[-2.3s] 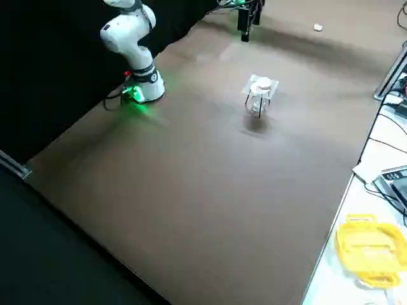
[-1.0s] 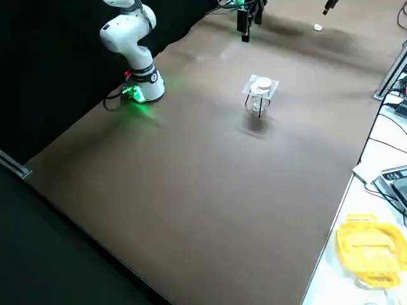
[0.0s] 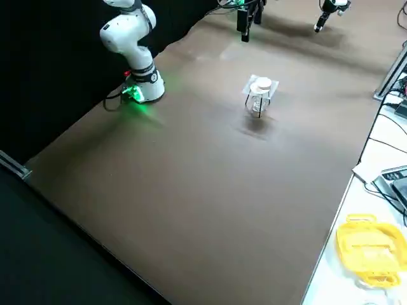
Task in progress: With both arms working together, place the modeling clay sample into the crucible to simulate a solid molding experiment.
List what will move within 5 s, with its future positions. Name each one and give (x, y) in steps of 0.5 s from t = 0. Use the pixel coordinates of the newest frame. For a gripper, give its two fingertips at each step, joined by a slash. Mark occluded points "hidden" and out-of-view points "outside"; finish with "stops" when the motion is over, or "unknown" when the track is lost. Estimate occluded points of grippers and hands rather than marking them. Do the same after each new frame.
white modeling clay piece: (318, 27) (318, 27) (320, 23) (323, 17) (323, 11) (316, 7) hidden hidden hidden hidden hidden
robot's left gripper: (317, 31)/(321, 26) (317, 31)/(320, 27) (317, 30)/(319, 28) (323, 23)/(324, 21) (326, 16)/(328, 13) (317, 12)/(317, 10) (301, 11)/(301, 9) (301, 10)/(299, 8) (302, 16)/(300, 14) stops
robot's right gripper: (246, 41)/(257, 24) (246, 41)/(257, 25) (245, 42)/(256, 26) (245, 44)/(256, 28) (246, 44)/(256, 28) (253, 58)/(259, 42) (259, 80)/(263, 69) (257, 88)/(260, 81) (259, 89)/(261, 82) stops

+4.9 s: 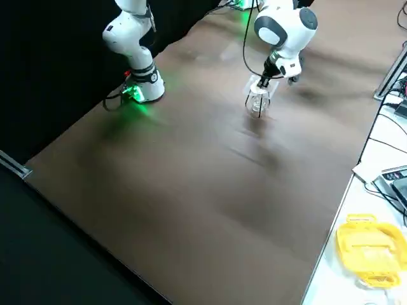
white crucible: (264, 83) (269, 65) (274, 48) (277, 41) (281, 35) (283, 33) (284, 32) (285, 32) (285, 32) (286, 34) (285, 38)
robot's left gripper: (302, 16)/(299, 14) (302, 16)/(300, 14) (303, 17)/(300, 16) (298, 21)/(295, 19) (294, 29)/(290, 27) (295, 30)/(290, 28) (297, 30)/(290, 27) (298, 28)/(292, 26) (299, 28)/(293, 25) (300, 26)/(295, 24) (306, 22)/(300, 20)
robot's right gripper: (260, 86)/(260, 85) (266, 74)/(266, 73) (271, 50)/(272, 49) (274, 43)/(275, 41) (279, 34)/(280, 33) (281, 32)/(282, 31) (282, 31)/(282, 30) (283, 31)/(284, 30) (284, 31)/(285, 30) (284, 31)/(285, 30) (284, 35)/(285, 34)

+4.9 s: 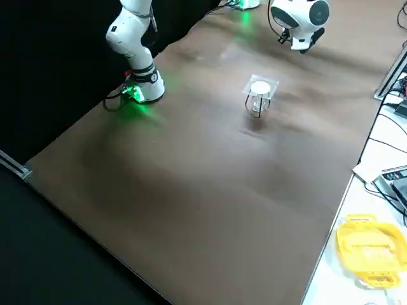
white crucible: (286, 36) (278, 52) (271, 67) (264, 80) (263, 82) (262, 85) stops
robot's left gripper: (306, 23)/(300, 20) (320, 13)/(315, 5) outside outside outside outside outside outside outside outside outside
robot's right gripper: (284, 34)/(285, 33) (278, 58)/(279, 57) (267, 78)/(268, 77) (261, 83)/(262, 82) (258, 89)/(258, 88) (257, 91)/(259, 86) (257, 93)/(261, 83) (256, 95)/(260, 86) (256, 92)/(260, 82) (256, 91)/(259, 81) (263, 79)/(267, 67)

